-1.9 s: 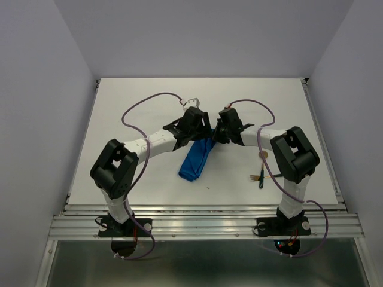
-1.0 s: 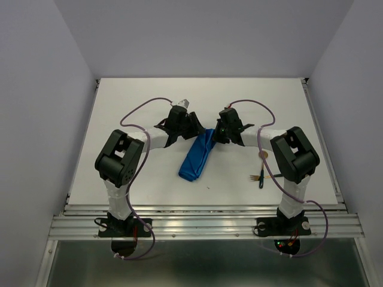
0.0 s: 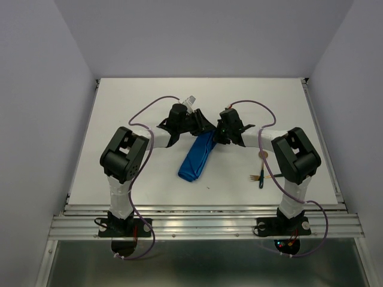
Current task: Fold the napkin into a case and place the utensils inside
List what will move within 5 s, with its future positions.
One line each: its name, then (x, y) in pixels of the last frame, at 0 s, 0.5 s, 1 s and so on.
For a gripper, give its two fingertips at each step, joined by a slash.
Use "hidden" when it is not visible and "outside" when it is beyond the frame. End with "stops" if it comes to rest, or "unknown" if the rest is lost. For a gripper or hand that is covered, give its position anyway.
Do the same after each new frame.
robot's left gripper: (212, 129)/(215, 127) (200, 128)/(207, 126) (205, 131)/(213, 131) (208, 137)/(215, 137) (213, 136)/(213, 136) (210, 135)/(210, 135) (208, 137)/(208, 137) (207, 137)/(207, 137) (207, 137)/(207, 137) (206, 139)/(206, 139) (203, 140)/(203, 140)
robot's right gripper: (213, 139)/(213, 139) (213, 139)/(213, 139) (213, 139)/(213, 139) (212, 139)/(213, 139) (212, 140)/(212, 140) (217, 131)/(219, 132) (211, 138)/(214, 138) (209, 141)/(212, 140) (208, 141)/(211, 140) (210, 139)/(210, 139) (208, 138)/(208, 138)

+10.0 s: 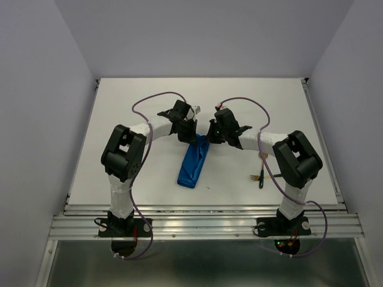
blue folded napkin: (194, 161) (200, 164) (203, 163) (204, 163) (203, 165) (202, 166) (202, 166) (203, 166) (204, 166) (208, 166) (209, 165)
robot's left gripper: (197, 144)/(197, 144) (203, 149)/(203, 149) (206, 147)/(206, 147) (207, 145)/(207, 145) (208, 144)/(208, 144) (204, 150)/(204, 150) (204, 143)/(204, 143) (202, 151)/(202, 151) (206, 152)/(206, 152) (210, 150)/(210, 150) (209, 148)/(209, 148)

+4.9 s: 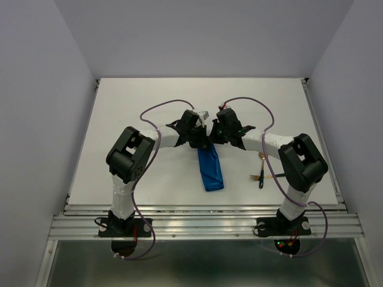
robot's left gripper: (209, 148)/(209, 148) (209, 147)/(209, 147) (209, 145)/(209, 145) (210, 144)/(210, 144) (211, 145)/(211, 145) (211, 145)/(211, 145) (208, 141)/(208, 141) (202, 150)/(202, 150) (200, 143)/(200, 143) (208, 143)/(208, 143) (208, 144)/(208, 144)

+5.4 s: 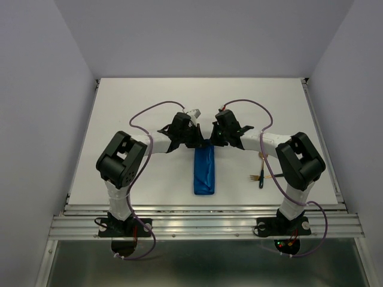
blue folded napkin: (204, 167) (205, 166) (205, 165) (202, 164) (197, 162) (195, 160) (194, 162) (194, 162) (197, 162) (202, 161) (201, 163)
robot's left gripper: (207, 145)/(207, 145) (209, 147)/(209, 147) (210, 145)/(210, 145) (210, 144)/(210, 144) (208, 143)/(208, 143) (203, 148)/(203, 148) (194, 151)/(194, 151) (188, 148)/(188, 148) (188, 155)/(188, 155) (196, 155)/(196, 155) (197, 155)/(197, 155)

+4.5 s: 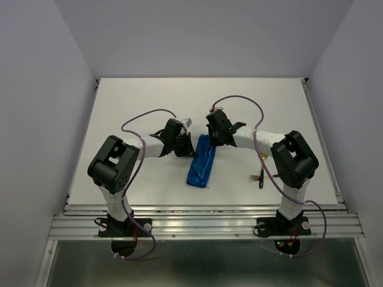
robot's left gripper: (196, 155)/(196, 155) (197, 155)/(197, 155) (195, 143)/(195, 143) (202, 165)/(202, 165) (206, 164)/(206, 164) (203, 154)/(203, 154) (208, 152)/(208, 152) (208, 150)/(208, 150) (206, 148)/(206, 148) (209, 148)/(209, 148) (209, 146)/(209, 146)

